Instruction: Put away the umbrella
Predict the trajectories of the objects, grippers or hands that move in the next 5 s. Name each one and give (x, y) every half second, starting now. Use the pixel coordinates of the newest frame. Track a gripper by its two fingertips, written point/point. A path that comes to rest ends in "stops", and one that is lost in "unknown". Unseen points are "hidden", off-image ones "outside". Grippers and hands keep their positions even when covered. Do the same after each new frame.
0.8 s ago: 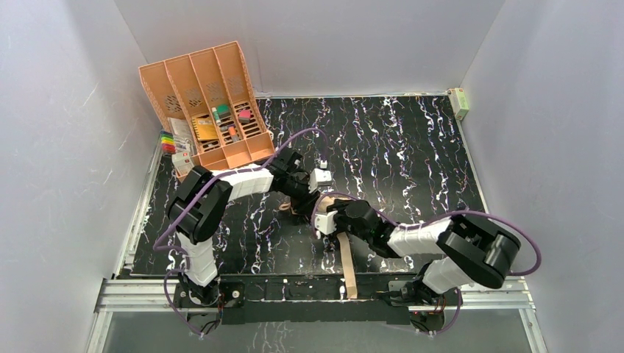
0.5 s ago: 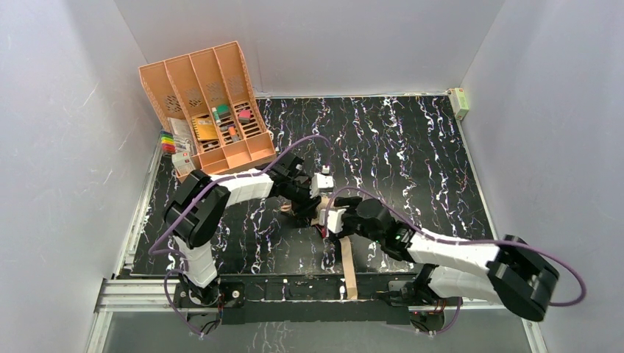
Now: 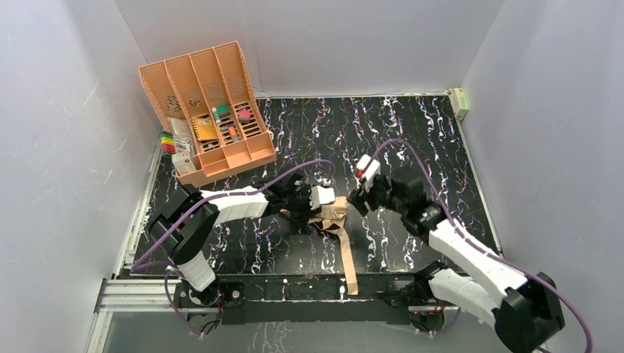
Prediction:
robot's right gripper: (346, 199)/(359, 181) (348, 206)/(361, 202) (338, 232)/(356, 230) (341, 229)/(352, 228) (344, 234)/(344, 234) (333, 247)/(333, 247) (332, 249)/(332, 249) (341, 258)/(341, 258) (349, 275)/(349, 275) (349, 276)/(349, 276) (333, 287)/(349, 275)

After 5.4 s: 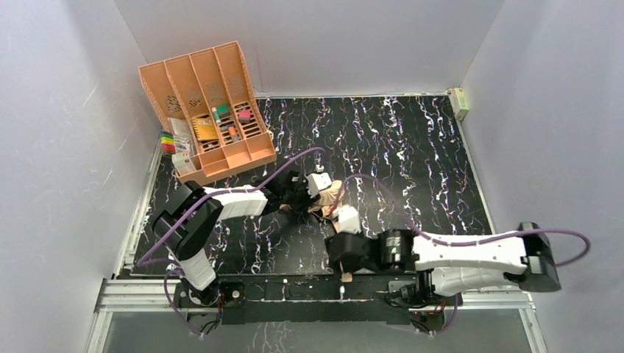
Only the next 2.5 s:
robot's right gripper: (330, 264)/(349, 255) (349, 202)/(373, 201) (335, 184)/(347, 169) (331, 195)/(333, 178) (335, 205)/(337, 188) (335, 196)/(336, 192)

